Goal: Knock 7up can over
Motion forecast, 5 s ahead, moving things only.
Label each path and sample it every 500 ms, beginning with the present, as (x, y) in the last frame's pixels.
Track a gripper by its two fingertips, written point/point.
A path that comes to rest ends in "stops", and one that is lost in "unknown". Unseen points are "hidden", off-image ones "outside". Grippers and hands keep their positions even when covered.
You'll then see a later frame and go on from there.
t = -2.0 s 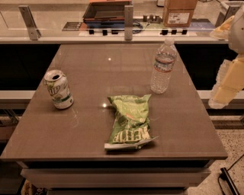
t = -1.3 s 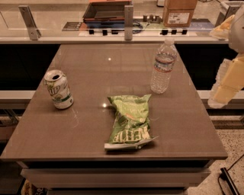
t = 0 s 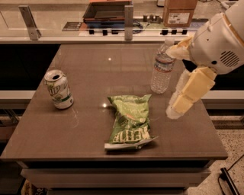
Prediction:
gripper with yellow fingers: (170, 115)/(167, 52) (153, 121)/(158, 57) (136, 128)/(149, 62) (132, 118)/(150, 54) (127, 116)/(146, 54) (115, 113)/(134, 56) (103, 110)/(123, 58) (89, 109)/(112, 59) (76, 106)/(101, 58) (63, 102)/(90, 56) (51, 99)/(80, 55)

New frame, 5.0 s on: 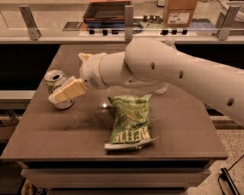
white and green 7up can: (59, 90) (59, 90) (59, 90) (58, 90) (57, 91) (56, 91) (55, 91) (56, 90) (57, 88) (61, 85) (65, 82)
gripper with yellow fingers: (51, 99)/(80, 55) (44, 100)/(73, 58) (39, 104)/(70, 62) (38, 104)/(66, 67) (40, 95)/(57, 73) (40, 93)/(56, 73) (39, 93)/(55, 74) (39, 92)/(55, 73) (40, 90)/(57, 71) (44, 87)/(59, 68) (47, 85)/(62, 66)

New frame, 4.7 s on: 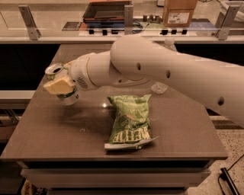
white and green 7up can: (62, 84) (66, 81) (69, 80) (71, 83) (72, 91) (73, 97) (71, 97) (65, 96) (61, 96) (60, 96) (58, 97)
gripper with yellow fingers: (45, 87)/(60, 67) (49, 84)/(62, 65) (51, 83)/(63, 64) (53, 87)/(65, 68) (55, 95)/(66, 76) (56, 102)/(66, 83) (54, 103)/(62, 84) (48, 104)/(57, 84) (45, 105)/(53, 85) (44, 106)/(52, 86) (43, 107)/(51, 86)

